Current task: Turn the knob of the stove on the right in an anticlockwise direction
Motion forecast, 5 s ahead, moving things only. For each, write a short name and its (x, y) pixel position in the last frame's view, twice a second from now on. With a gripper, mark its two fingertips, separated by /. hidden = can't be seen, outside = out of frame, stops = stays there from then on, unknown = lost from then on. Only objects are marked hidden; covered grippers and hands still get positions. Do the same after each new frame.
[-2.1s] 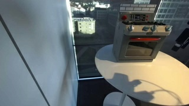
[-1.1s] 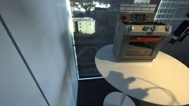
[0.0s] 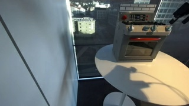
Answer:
gripper: (182, 24)/(170, 24) (184, 21)/(171, 20) (184, 21)/(171, 18) (181, 23)/(169, 19) (181, 24)/(168, 19) (181, 24)/(169, 18) (180, 24)/(170, 17) (176, 25)/(167, 17) (172, 26)/(163, 18) (170, 27)/(162, 19) (170, 27)/(163, 18)

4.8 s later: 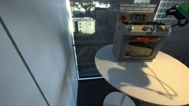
gripper: (170, 27)/(162, 18) (170, 26)/(163, 18) (170, 25)/(162, 17) (171, 25)/(163, 16) (175, 27)/(166, 19) (176, 28)/(167, 20) (176, 27)/(167, 19) (175, 28)/(167, 20) (174, 28)/(166, 20) (173, 27)/(164, 19) (172, 28)/(164, 20)

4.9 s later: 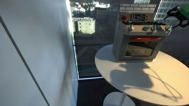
gripper: (172, 28)/(164, 20) (172, 28)/(163, 20) (170, 28)/(163, 21) (169, 28)/(166, 26) (169, 27)/(168, 26) (170, 27)/(168, 26) (170, 27)/(169, 26) (170, 27)/(169, 26) (171, 27)/(169, 26) (172, 27)/(169, 26) (183, 24)/(171, 22)

